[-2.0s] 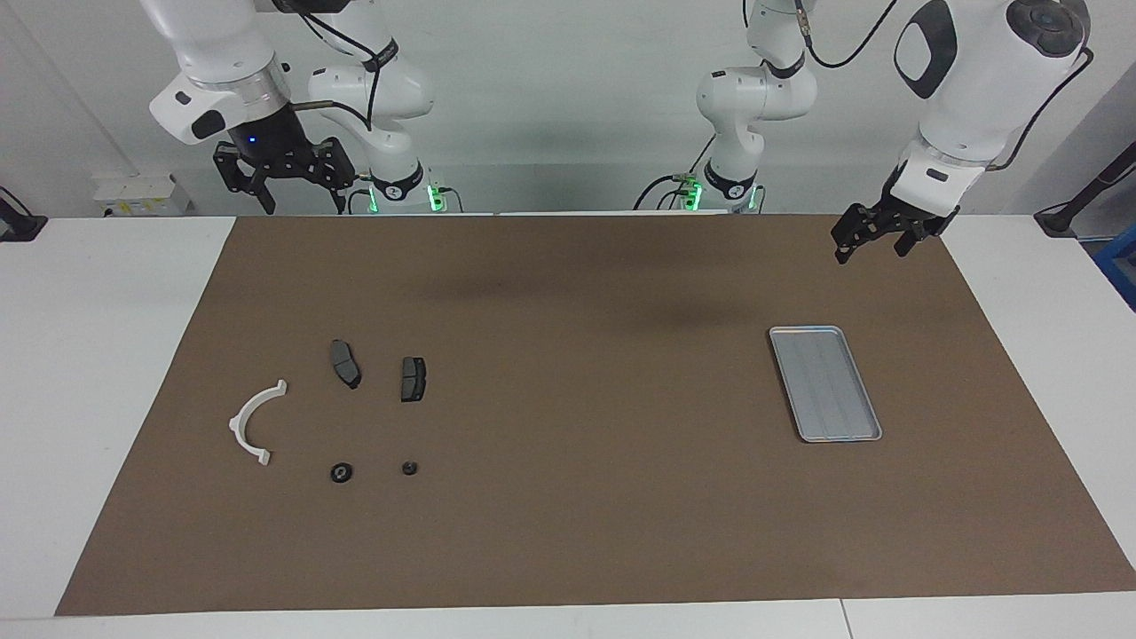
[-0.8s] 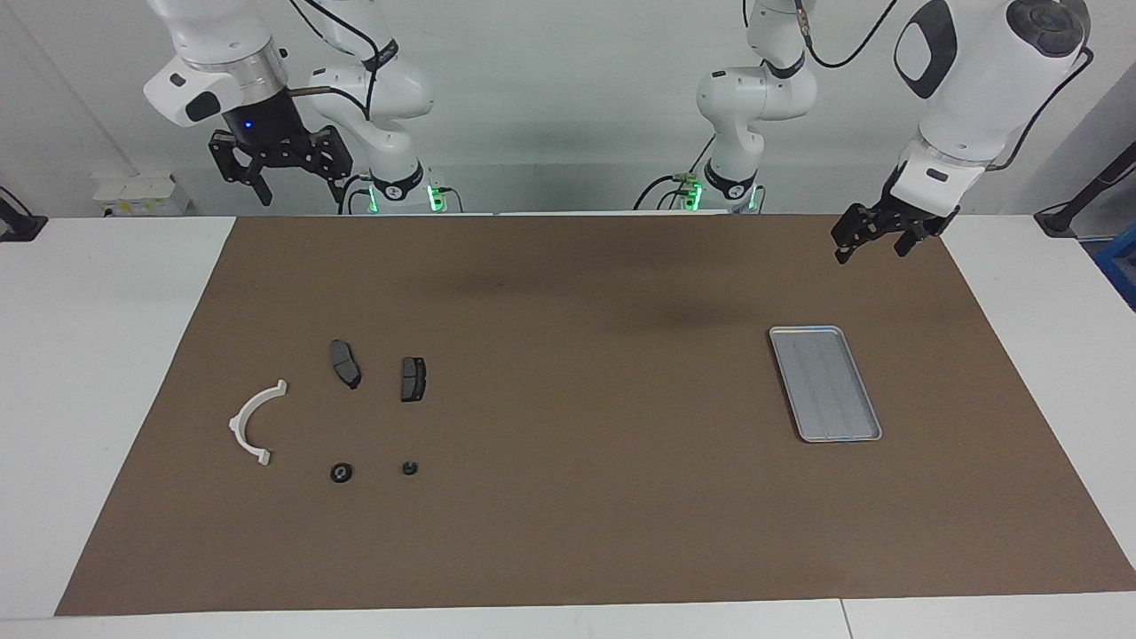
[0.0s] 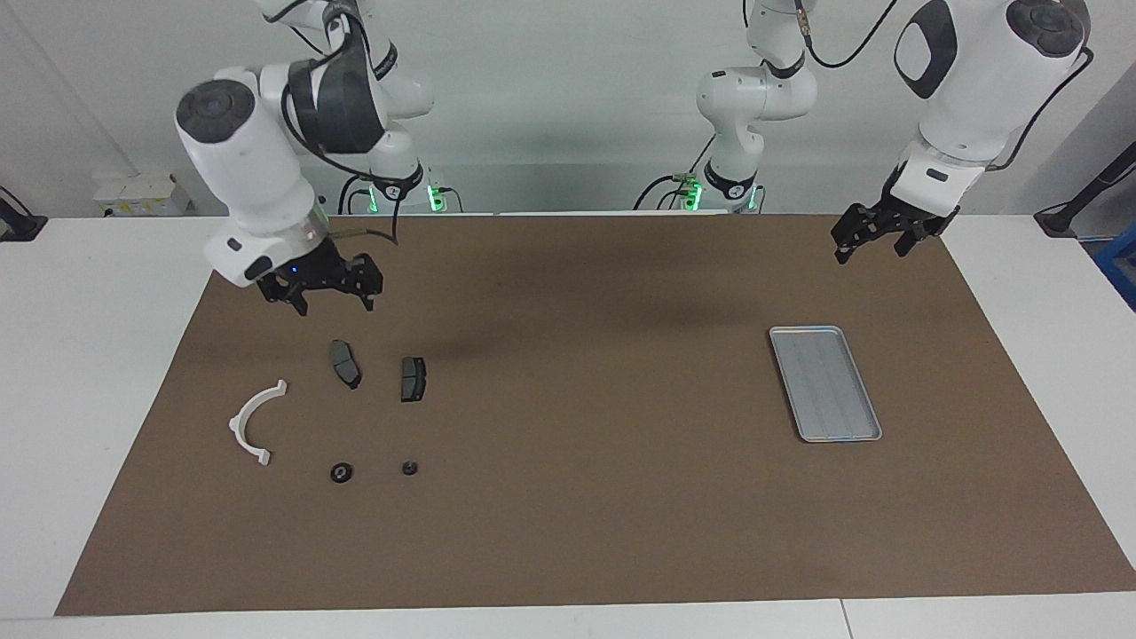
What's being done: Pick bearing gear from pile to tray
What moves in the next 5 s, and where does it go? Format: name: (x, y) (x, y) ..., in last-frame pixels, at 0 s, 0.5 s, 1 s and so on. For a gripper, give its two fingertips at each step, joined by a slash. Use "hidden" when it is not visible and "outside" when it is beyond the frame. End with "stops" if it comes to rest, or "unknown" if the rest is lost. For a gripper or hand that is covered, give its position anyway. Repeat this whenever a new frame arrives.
small black bearing gear: (410, 469) (410, 469) (410, 469) (410, 469) (410, 469) (410, 469) (410, 469) hidden (620, 311) (666, 341) (653, 369)
robot's right gripper: (309, 315)/(370, 311) (361, 403)/(415, 404) (372, 456)/(424, 460) (375, 459)/(427, 466) (380, 464)/(428, 471) (398, 469)/(416, 472) (398, 464)/(411, 466) (448, 374)/(462, 376) (616, 297)/(628, 302) (659, 347)/(669, 352) (647, 369)/(657, 375)

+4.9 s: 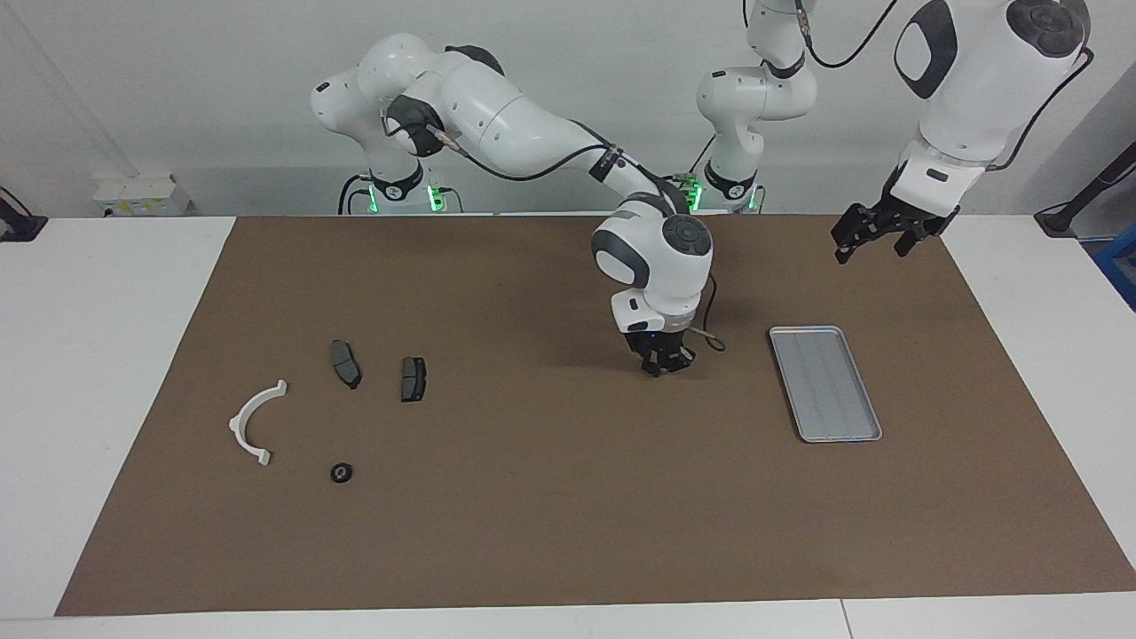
small black bearing gear: (653, 369) (650, 367) (650, 367) (650, 367) (650, 367) (650, 367) (650, 367) (650, 369) (747, 347) (817, 338) (808, 348)
robot's left gripper: (845, 259)/(899, 251) (842, 259)/(897, 251) (773, 286)/(824, 273) (653, 372)/(696, 353) (633, 386)/(669, 368) (634, 378)/(669, 361) (632, 378)/(664, 363) (646, 374)/(656, 369) (741, 340)/(752, 336) (819, 342)/(831, 341) (805, 348)/(819, 346)
robot's right gripper: (647, 369)/(657, 375) (626, 366)/(650, 381) (480, 357)/(536, 373) (306, 405)/(369, 400) (301, 453)/(359, 447) (303, 473)/(357, 469) (314, 476)/(366, 475) (333, 479)/(355, 478) (333, 479)/(355, 478) (344, 457)/(364, 456) (363, 421)/(384, 421)

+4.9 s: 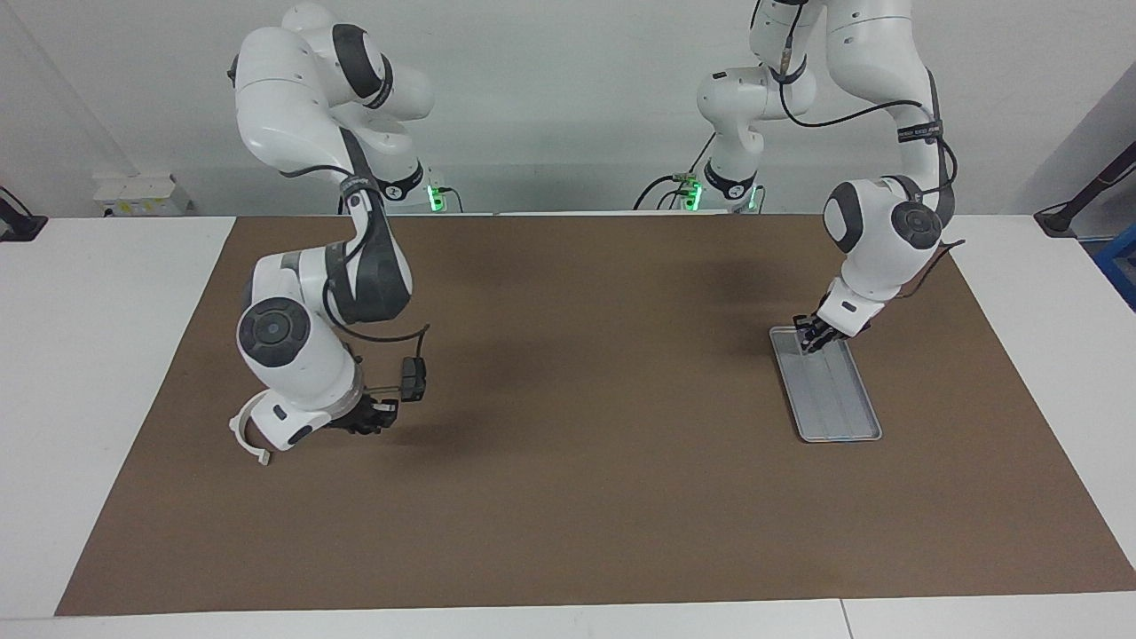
larger black bearing gear: hidden (518, 356) (631, 332) (639, 377) (630, 385) (625, 383) (625, 383) (625, 383) (625, 383) (695, 386) (795, 390)
robot's left gripper: (807, 348)/(819, 346) (803, 348)/(819, 346) (803, 351)/(840, 347) (773, 362)/(817, 353) (765, 364)/(808, 353) (743, 369)/(784, 355) (641, 378)/(680, 360) (607, 398)/(646, 380) (613, 395)/(641, 382) (640, 389)/(655, 381) (807, 392)/(824, 388)
robot's right gripper: (356, 428)/(377, 428) (499, 352)/(520, 357) (617, 333)/(635, 340) (625, 377)/(641, 385) (618, 385)/(634, 392) (581, 389)/(624, 410) (515, 405)/(564, 423) (452, 415)/(505, 425) (378, 399)/(437, 398) (288, 338)/(353, 335) (247, 237)/(317, 235)

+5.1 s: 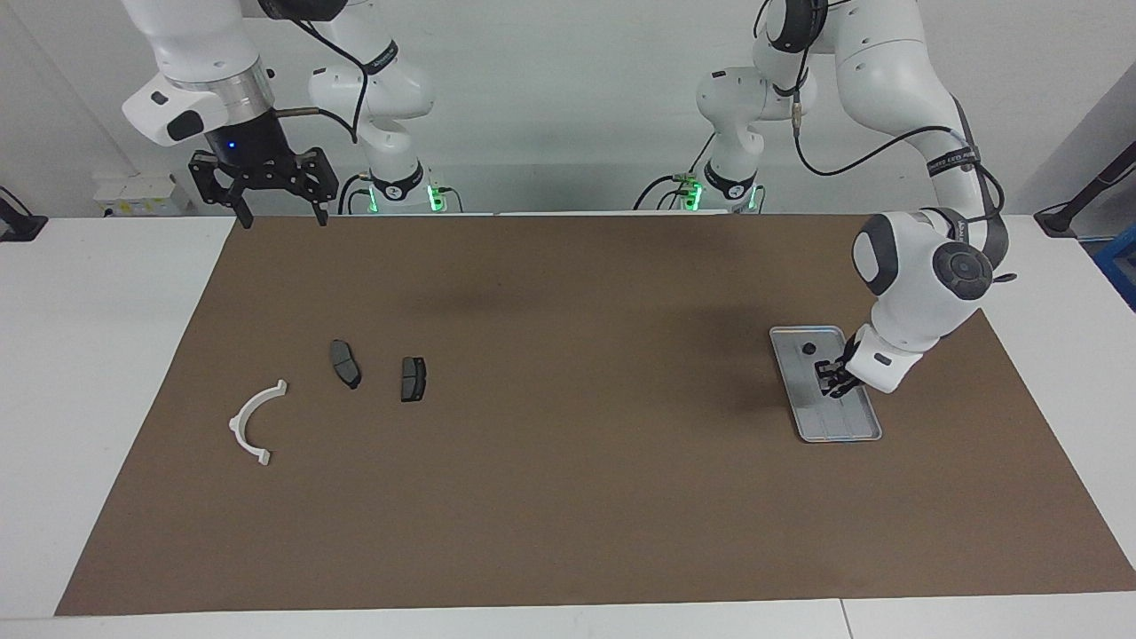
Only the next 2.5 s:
robot's left gripper: (827, 391)/(845, 389) (822, 396)/(839, 395) (817, 393)/(848, 391) (847, 314)/(900, 311) (857, 270)/(911, 263) (854, 266)/(907, 258)
robot's right gripper: (251, 224)/(321, 222) (271, 229)/(336, 227) (274, 235)/(338, 234) (275, 242)/(338, 241) (269, 243)/(333, 242) (263, 243)/(328, 243)

